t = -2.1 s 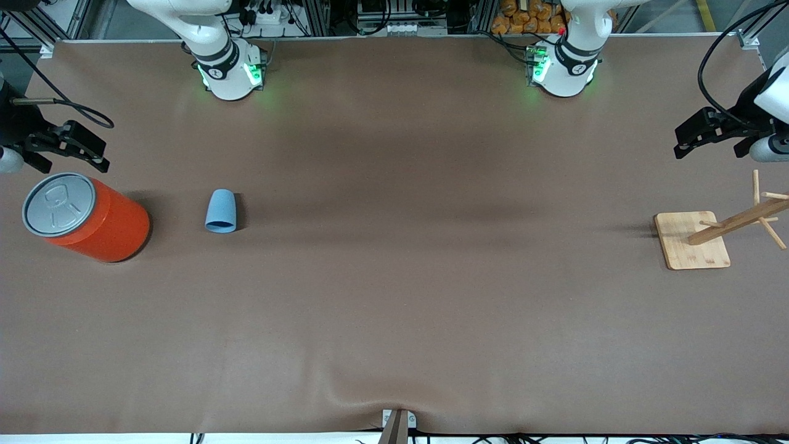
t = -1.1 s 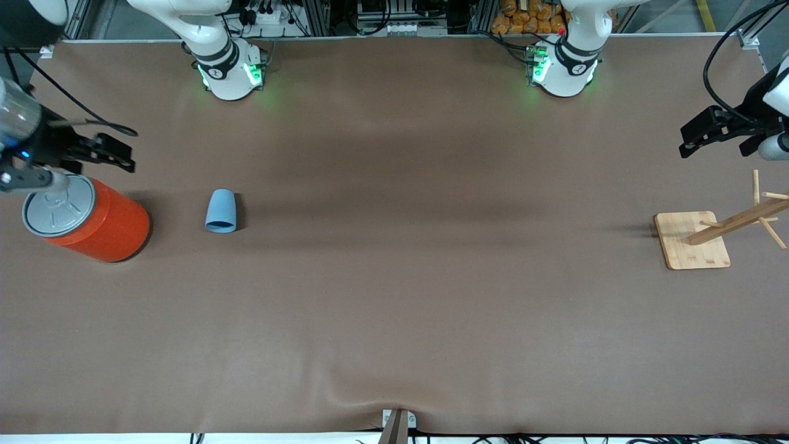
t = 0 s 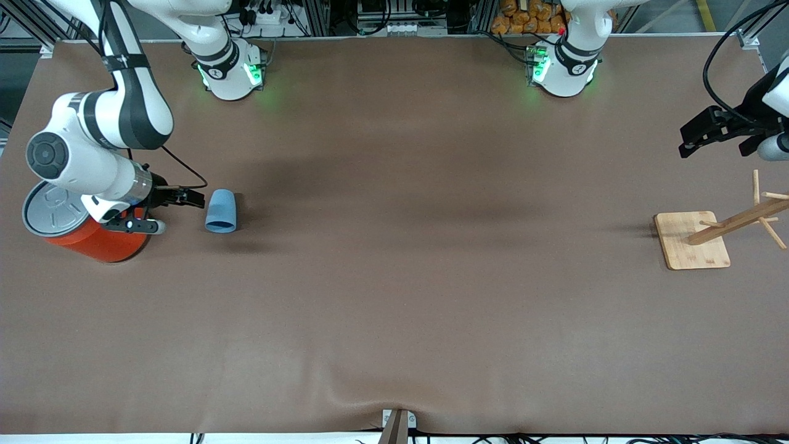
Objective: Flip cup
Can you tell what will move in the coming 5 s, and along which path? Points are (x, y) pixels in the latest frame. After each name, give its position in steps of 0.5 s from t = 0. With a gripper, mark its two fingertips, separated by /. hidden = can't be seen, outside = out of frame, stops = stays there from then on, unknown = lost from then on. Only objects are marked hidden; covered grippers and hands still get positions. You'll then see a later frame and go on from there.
blue cup: (222, 211) (222, 211) (222, 211) (222, 211) (221, 211) (218, 212) hidden hidden (415, 206) stops
robot's right gripper: (167, 202)/(200, 204) (185, 211)/(217, 212) (201, 213)/(232, 210) (195, 217)/(225, 211) (203, 221)/(230, 216) (201, 225)/(228, 219) (269, 251)/(296, 234) (376, 251)/(392, 224) (418, 226)/(421, 200) (426, 223)/(428, 199) (425, 226)/(428, 198)

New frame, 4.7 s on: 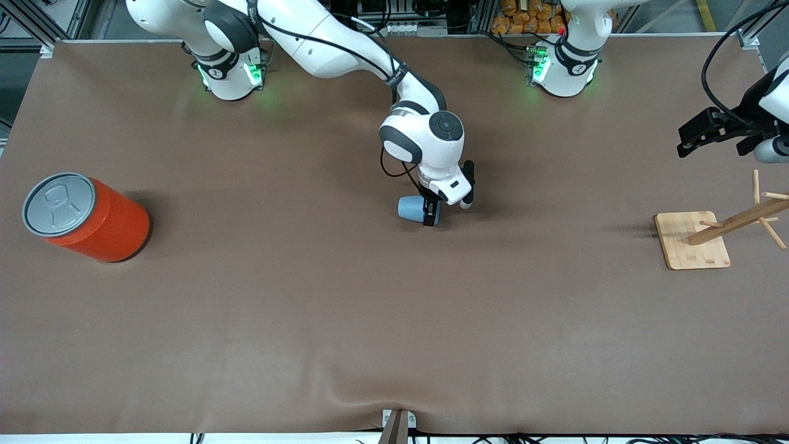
robot's left gripper: (681, 153)/(736, 151) (680, 153)/(734, 150) (679, 153)/(733, 151) (674, 157)/(727, 156) (646, 178)/(694, 179) (621, 198)/(667, 201) (581, 206)/(622, 209) (532, 219)/(564, 220) (488, 219)/(513, 217) (445, 226)/(466, 219) (441, 218)/(456, 215)
robot's right gripper: (426, 223)/(428, 200) (426, 228)/(428, 201) (419, 214)/(422, 185) (369, 236)/(385, 203) (251, 275)/(281, 245) (172, 280)/(205, 254) (137, 243)/(177, 230) (66, 174)/(112, 183) (72, 154)/(117, 161) stops

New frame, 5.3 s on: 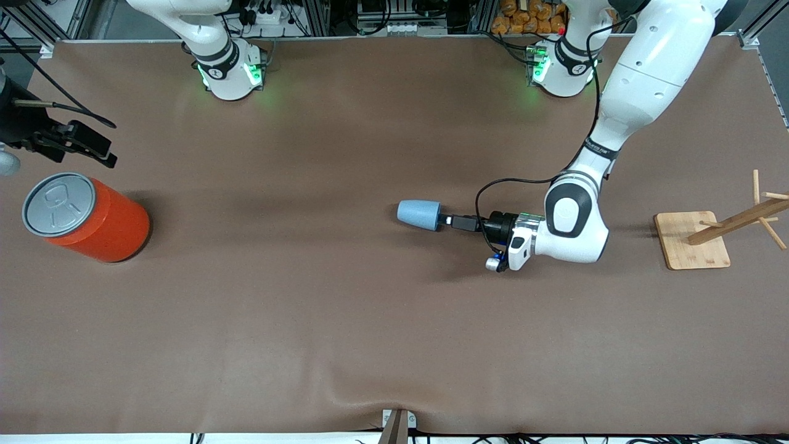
blue cup: (419, 215) (419, 215) (419, 215) (419, 215) (419, 215) (421, 216) (439, 224) (487, 239) (550, 255) (582, 264) (581, 264)
robot's left gripper: (437, 218)/(449, 218) (428, 220)/(437, 219) (427, 219)/(436, 218) (427, 215)/(435, 214) (425, 214)/(431, 212) (421, 212)/(422, 212) (432, 226)/(433, 226) (484, 240)/(484, 240) (551, 255)/(552, 255) (573, 266)/(575, 266) (572, 266)/(574, 266)

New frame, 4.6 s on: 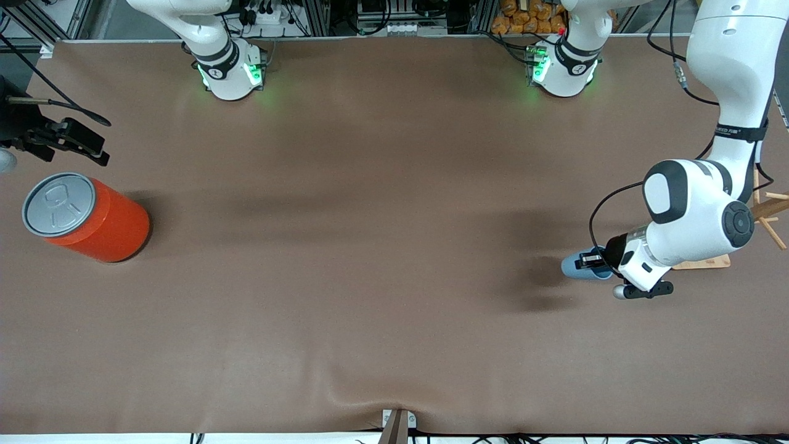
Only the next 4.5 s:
robot's left gripper: (577, 266)/(579, 266) (568, 264)/(570, 264) (565, 262)/(571, 262) (566, 256)/(596, 256) (587, 262)/(625, 261) (638, 236)/(687, 233) (651, 196)/(703, 193) (653, 184)/(706, 180) (668, 177)/(722, 171) (659, 158)/(711, 154)

